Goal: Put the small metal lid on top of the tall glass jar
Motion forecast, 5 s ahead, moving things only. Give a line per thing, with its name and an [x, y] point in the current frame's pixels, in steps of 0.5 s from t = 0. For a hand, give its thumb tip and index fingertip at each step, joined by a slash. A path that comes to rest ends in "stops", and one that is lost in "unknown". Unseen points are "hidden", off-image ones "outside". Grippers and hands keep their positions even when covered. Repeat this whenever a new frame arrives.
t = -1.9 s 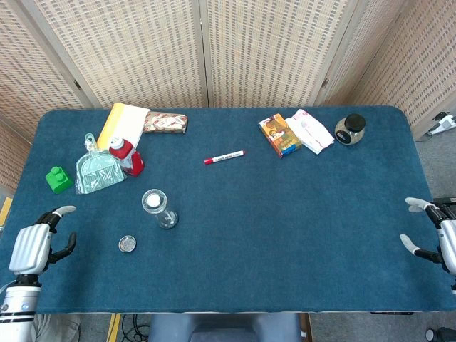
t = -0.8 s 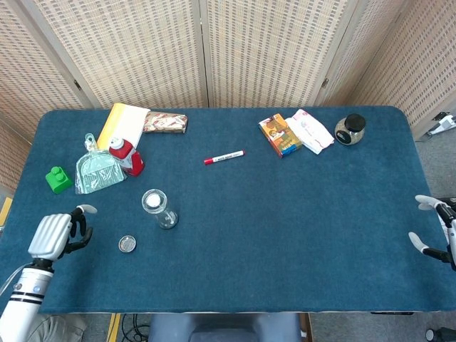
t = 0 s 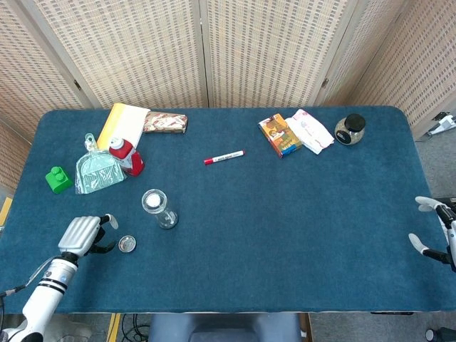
small metal lid: [127, 244] [127, 244] [127, 244] [127, 244] [124, 241] [118, 232] [112, 213] [124, 198] [142, 197] [153, 199] [154, 201]
left robot hand: [115, 242]/[117, 227] [125, 247]/[126, 234] [127, 246]/[128, 237] [129, 245]/[128, 238] [124, 242]/[123, 237] [116, 233]/[115, 228] [110, 212]/[109, 208] [122, 197]/[121, 194] [140, 196]/[139, 193] [149, 199]/[150, 194] [147, 198]/[152, 190]
right robot hand: [409, 234]/[415, 199] [410, 236]/[417, 200] [413, 236]/[419, 201] [416, 237]/[423, 202] [414, 236]/[422, 201] [412, 236]/[420, 200] [411, 234]/[418, 198] [413, 231]/[420, 194] [415, 230]/[423, 193] [417, 231]/[425, 195] [418, 232]/[426, 196]

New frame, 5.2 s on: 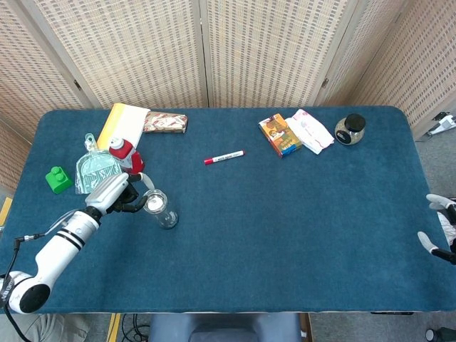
left robot hand: [146, 197]/[152, 189] [135, 190]/[143, 175] [100, 202]/[106, 184] [93, 206]/[100, 190] [108, 208]/[118, 193] [127, 210]/[142, 195] [138, 214]/[154, 199] [138, 215]/[153, 202] [138, 218]/[152, 207] stops
right robot hand: [418, 233]/[427, 196] [420, 231]/[430, 194] [427, 223]/[437, 186] [430, 223]/[440, 186] [430, 221]/[440, 184] [432, 218]/[442, 182] [433, 219]/[444, 182] [434, 220]/[445, 184] stops

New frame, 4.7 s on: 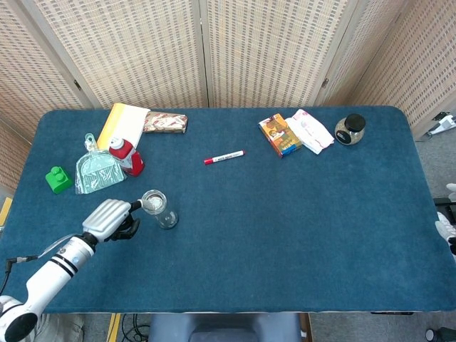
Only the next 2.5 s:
left robot hand: [139, 219]/[155, 208] [139, 219]/[155, 208] [137, 214]/[152, 205] [133, 212]/[148, 202] [108, 202]/[123, 187] [78, 214]/[84, 192]
right robot hand: [436, 222]/[447, 186] [437, 222]/[447, 187] [438, 223]/[449, 187] [438, 224]/[450, 187] [437, 224]/[447, 188] [425, 225]/[432, 190]

